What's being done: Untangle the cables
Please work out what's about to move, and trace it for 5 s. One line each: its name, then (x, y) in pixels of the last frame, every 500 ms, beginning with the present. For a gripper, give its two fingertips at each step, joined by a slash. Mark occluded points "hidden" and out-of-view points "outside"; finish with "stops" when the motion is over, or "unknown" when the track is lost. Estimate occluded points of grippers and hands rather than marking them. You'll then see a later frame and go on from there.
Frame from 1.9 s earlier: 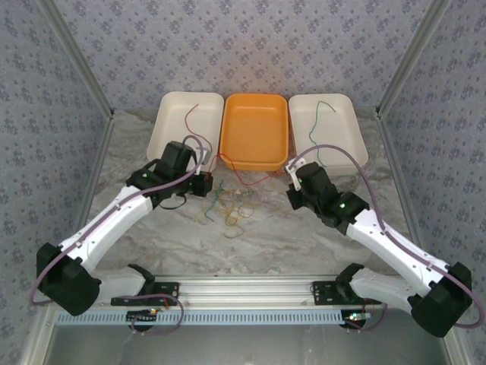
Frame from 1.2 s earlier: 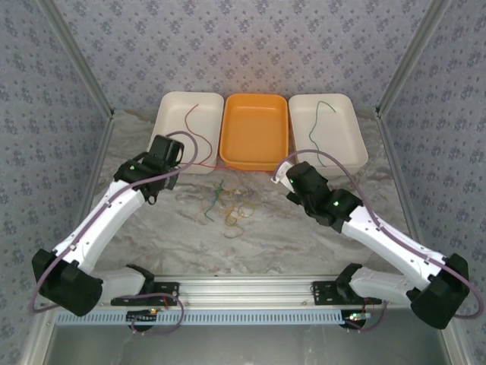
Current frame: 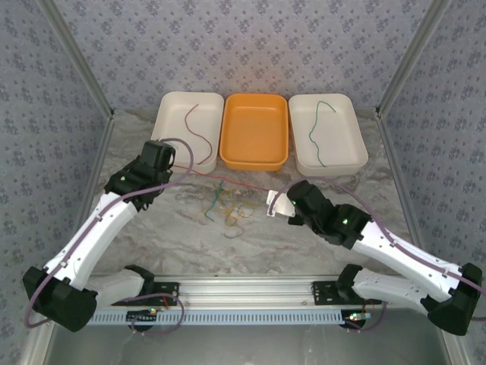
red cable: (224, 179) (222, 199) (212, 167) (192, 159) (182, 160) (174, 149) (172, 118) (179, 112) (190, 127) (194, 130) (195, 129)
robot's left gripper: (148, 166)/(149, 166) (155, 162)/(176, 166) (174, 184)/(188, 174) (187, 181)/(196, 162) (188, 172)/(190, 161) (182, 160)/(182, 159) (174, 117)/(174, 117) (187, 119)/(187, 119) (194, 133)/(195, 133) (189, 132)/(198, 128) (187, 145)/(197, 140)
robot's right gripper: (291, 195)/(291, 195) (271, 184)/(272, 184) (253, 171)/(253, 171) (232, 171)/(232, 171) (224, 177)/(224, 177) (221, 184)/(225, 183) (238, 186)/(253, 183) (252, 193)/(268, 190) (253, 198)/(269, 195) (253, 198)/(269, 195) (251, 205)/(266, 204)

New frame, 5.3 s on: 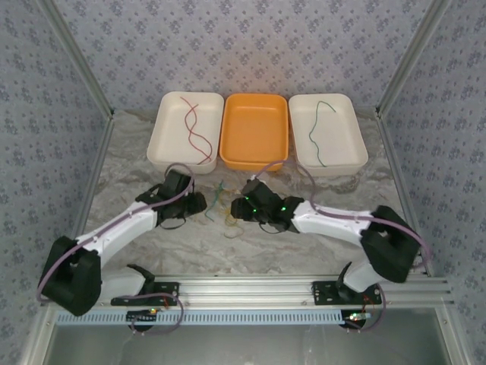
green cable: (215, 199) (215, 199) (233, 190) (262, 174) (292, 159) (279, 156) (270, 156) (265, 158) (255, 166) (253, 188) (263, 176)
yellow cable: (258, 205) (258, 205) (261, 205) (266, 205) (270, 205) stops
tangle of yellow cables: (232, 213) (232, 213) (235, 215) (240, 220) stops
robot's left gripper: (191, 207)/(202, 202) (189, 209)/(198, 204) (194, 219)/(208, 213) (210, 205)/(211, 205) (203, 198)/(212, 195) (240, 183)/(255, 185) (256, 188)/(268, 191) (242, 177)/(243, 177) (219, 162)/(220, 162) (178, 147)/(178, 147) (195, 165)/(210, 172)
robot's right gripper: (235, 208)/(246, 209) (210, 196)/(220, 200) (222, 193)/(222, 193) (250, 182)/(250, 182) (302, 159)/(302, 159) (280, 161)/(280, 162) (274, 165)/(275, 165) (279, 173)/(279, 173) (286, 185)/(287, 185) (297, 193)/(297, 192) (314, 180)/(315, 180)

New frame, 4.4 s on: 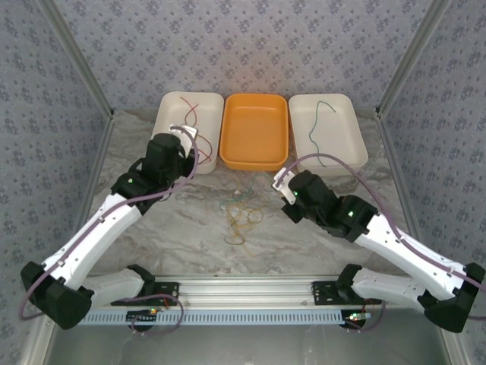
green cable: (251, 190) (261, 179) (271, 167) (272, 168) (269, 172) (267, 176) (292, 155) (277, 151) (265, 148) (262, 149) (253, 160)
robot's left gripper: (189, 148)/(189, 148) (180, 155)/(188, 157) (222, 173)/(242, 186) (227, 168)/(234, 173) (222, 173)/(223, 173) (214, 179)/(215, 179) (198, 178)/(199, 179) (218, 167)/(234, 153) (228, 166)/(221, 143) (220, 181)/(212, 159) (216, 165)/(204, 144)
robot's right gripper: (287, 193)/(287, 193) (315, 182)/(315, 182) (309, 177)/(309, 177) (308, 185)/(308, 185) (309, 185)/(309, 185) (316, 181)/(316, 181) (343, 168)/(343, 168) (324, 169)/(325, 168) (307, 175)/(307, 175) (307, 174)/(307, 174) (295, 184)/(296, 184)

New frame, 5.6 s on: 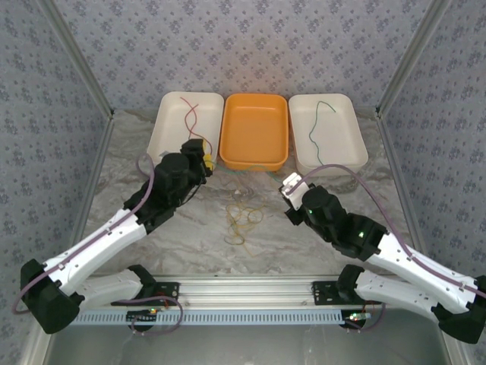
green cable: (248, 170) (247, 170) (283, 152) (318, 133) (342, 120) (319, 125) (315, 139) stops
robot's left gripper: (208, 154)/(203, 141) (202, 151)/(202, 150) (194, 146)/(195, 146) (186, 145)/(209, 128) (196, 185)/(219, 176) (201, 207)/(223, 201) (204, 212)/(226, 204) (213, 217)/(234, 212) (223, 207)/(239, 202) (223, 205)/(236, 202) (249, 190)/(269, 192)
robot's right gripper: (286, 190)/(287, 190) (287, 192)/(287, 191) (291, 189)/(292, 189) (324, 172)/(325, 172) (351, 150)/(351, 150) (334, 147)/(337, 147) (324, 142)/(339, 142) (279, 209)/(294, 216) (272, 206)/(278, 219) (283, 198)/(286, 212) (303, 179)/(317, 189)

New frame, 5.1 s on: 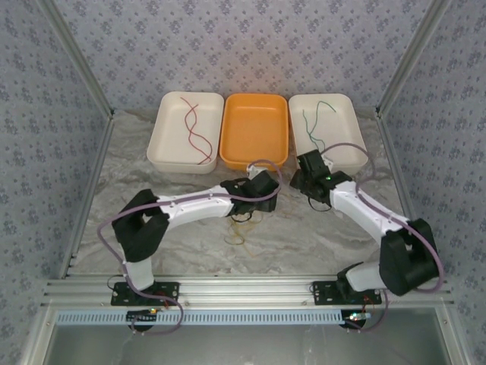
yellow cable: (270, 205) (270, 205) (270, 205) (268, 204) (270, 200) (283, 180) (286, 157) (280, 162) (276, 160) (274, 159) (269, 158)
tangle of yellow cables: (242, 221) (241, 225) (238, 228) (233, 228) (219, 226) (194, 219) (198, 217) stops
robot's left gripper: (249, 195)/(269, 198) (242, 212)/(257, 216) (242, 215)/(247, 216) (238, 216)/(240, 217) (214, 206)/(215, 206) (179, 201)/(180, 200) (195, 204)/(210, 198) (217, 185)/(234, 181) (235, 171)/(253, 174) (232, 188)/(253, 193) (236, 175)/(237, 175)
robot's right gripper: (298, 181)/(313, 188) (282, 195)/(295, 195) (277, 199)/(292, 197) (272, 213)/(283, 208) (283, 202)/(284, 202) (303, 166)/(303, 165) (304, 144)/(305, 143) (293, 151)/(294, 151) (287, 146)/(288, 146) (285, 143)/(286, 143) (295, 154)/(296, 154)

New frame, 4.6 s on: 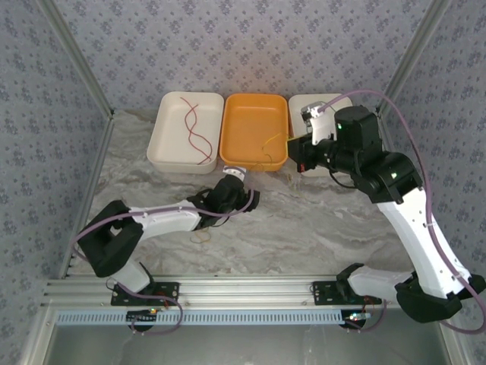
yellow cable: (273, 158) (267, 157) (228, 142) (241, 110) (253, 106) (260, 122) (265, 131) stops
robot's left gripper: (235, 188)/(255, 193) (219, 161)/(220, 161) (147, 112)/(148, 112) (172, 101)/(172, 101) (202, 82)/(202, 82) (232, 102)/(232, 102) (244, 102)/(245, 102) (236, 119)/(255, 115) (172, 177)/(188, 167) (165, 206)/(174, 195) (171, 204)/(171, 204)
robot's right gripper: (287, 144)/(287, 144) (297, 159)/(297, 159) (293, 176)/(293, 176) (287, 125)/(287, 125) (269, 85)/(269, 85) (270, 112)/(281, 117) (280, 109)/(295, 115) (284, 132)/(300, 135) (246, 197)/(261, 194) (208, 190)/(222, 187) (217, 207)/(230, 203)

